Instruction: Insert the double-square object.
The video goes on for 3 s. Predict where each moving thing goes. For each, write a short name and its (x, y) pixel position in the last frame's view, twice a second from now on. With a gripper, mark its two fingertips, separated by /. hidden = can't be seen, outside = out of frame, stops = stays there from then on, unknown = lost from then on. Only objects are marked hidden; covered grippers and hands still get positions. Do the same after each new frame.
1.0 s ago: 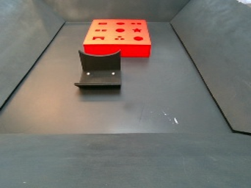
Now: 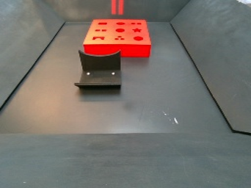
red double-square peg: (117, 2) (108, 5) (101, 9) (95, 15) (98, 15) stops
robot gripper: outside outside (93, 3)/(108, 3) (87, 10)/(102, 11) (91, 11)/(105, 11) (92, 12)/(106, 12) (92, 13)/(106, 13)

